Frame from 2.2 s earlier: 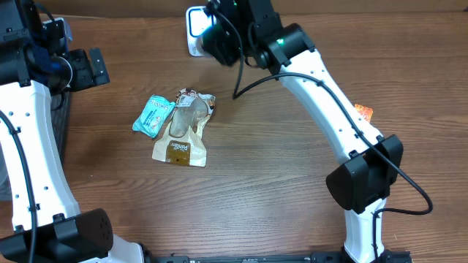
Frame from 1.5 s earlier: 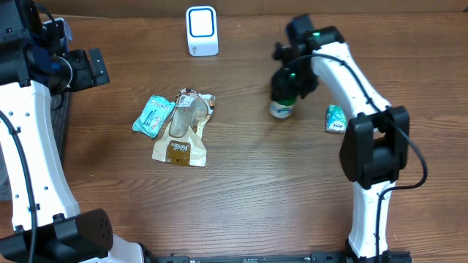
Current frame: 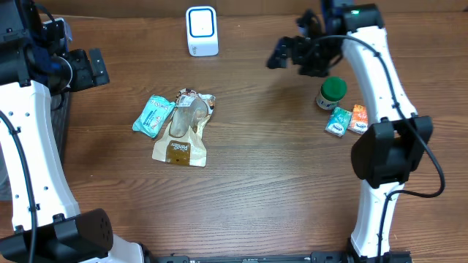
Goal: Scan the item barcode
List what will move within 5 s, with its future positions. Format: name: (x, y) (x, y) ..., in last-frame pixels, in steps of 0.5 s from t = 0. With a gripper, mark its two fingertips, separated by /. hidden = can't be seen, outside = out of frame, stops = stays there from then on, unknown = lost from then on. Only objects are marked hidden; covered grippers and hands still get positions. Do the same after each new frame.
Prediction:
beige and brown snack pouch: (184, 129) (184, 129) (182, 129) (177, 133) (188, 126) (201, 100) (208, 73) (214, 46) (235, 19) (242, 10) (232, 14)
robot's right gripper: (270, 68)/(298, 72) (206, 106)/(230, 108) (182, 118)/(207, 121) (188, 121)/(196, 123) (207, 119)/(211, 120) (214, 91)/(217, 87) (221, 92)/(224, 89) (230, 47)/(235, 45) outside (231, 2)/outside (223, 14)/(224, 9)

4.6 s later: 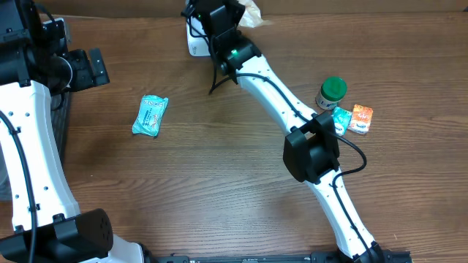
green-lidded jar: (331, 93) (331, 93) (331, 93) (331, 93) (331, 93) (332, 92) (335, 91) (338, 90) stops
beige and brown snack pouch: (240, 10) (230, 15) (228, 18) (250, 48) (271, 79) (289, 102) (302, 111) (309, 113) (313, 109) stops
teal wipes packet: (150, 115) (150, 115) (150, 115) (150, 115) (150, 115) (150, 115) (150, 115) (149, 115) (148, 115) (167, 120) (202, 127)
robot's right gripper: (226, 5)/(228, 1) (224, 13)/(225, 9) (224, 16)/(225, 12) (228, 17)/(229, 13) (249, 52)/(252, 48) (307, 97)/(318, 92) (263, 118)/(270, 118) (250, 91)/(266, 91) (147, 121)/(168, 117) (160, 127)/(162, 126) (227, 137)/(236, 132)

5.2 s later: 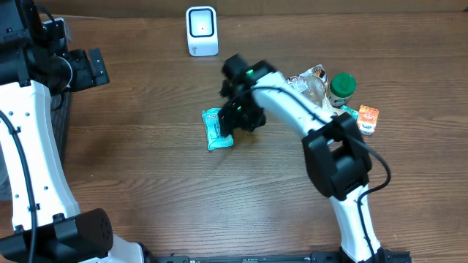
teal wipes packet: (217, 129) (218, 128) (219, 128) (254, 134) (257, 137) (260, 134) (253, 134) (230, 138) (206, 142) (208, 143) (212, 143)
robot's right gripper: (226, 135)/(246, 128) (223, 129)/(233, 129) (229, 130)/(229, 130) (257, 121)/(257, 121) (249, 130)/(259, 123) (253, 137)/(260, 132) (259, 134)/(260, 134) (222, 141)/(223, 141) (200, 135)/(200, 135) (228, 133)/(238, 135) (218, 136)/(220, 136)

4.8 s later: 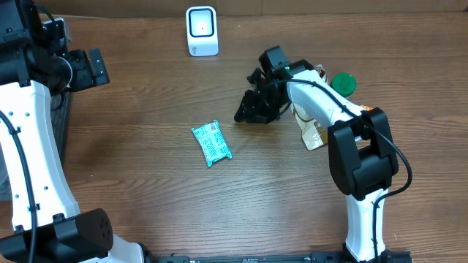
teal wipes packet: (211, 143) (212, 143) (220, 136) (222, 134) (221, 134) (220, 134) (221, 131) (231, 113) (240, 110) (233, 45) hidden
robot's right gripper: (238, 120)/(245, 121) (197, 162)/(198, 162) (227, 156)/(230, 155) (237, 123)/(254, 122) (236, 131)/(249, 131) (232, 133)/(237, 134) (234, 133)/(234, 133) (246, 108)/(246, 108) (258, 116)/(258, 116) (243, 47)/(243, 46) outside

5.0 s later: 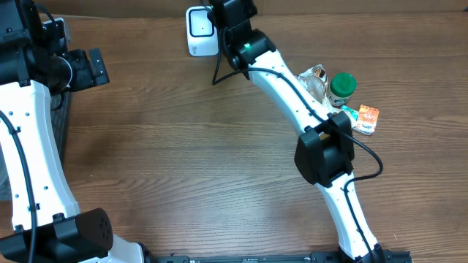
teal wipes packet: hidden hidden (208, 12) (205, 14) (206, 12) (238, 31) (278, 56) (317, 84) (343, 117) (344, 121) (344, 121)
robot's right gripper: outside (215, 9)/(215, 9) (210, 13)/(210, 13) (209, 14)/(209, 14) (211, 11)/(211, 11) (214, 10)/(214, 10) (276, 44)/(277, 44) (334, 95)/(334, 95) (353, 102)/(370, 110) (337, 94)/(366, 104) (337, 110)/(382, 117)

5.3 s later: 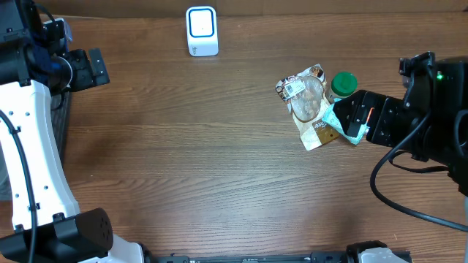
robot's left gripper: (61, 82)/(105, 70) (61, 82)/(105, 70) (61, 82)/(106, 70) (61, 82)/(105, 70) (61, 82)/(105, 70) (61, 82)/(105, 70) (61, 82)/(105, 70) (53, 71)/(108, 66) (104, 109)/(154, 119) (116, 140)/(160, 146) (122, 151)/(163, 157)
robot's right gripper: (340, 117)/(385, 123) (355, 79)/(403, 83) (340, 116)/(381, 114) (330, 145)/(366, 142) (328, 148)/(364, 146) stops

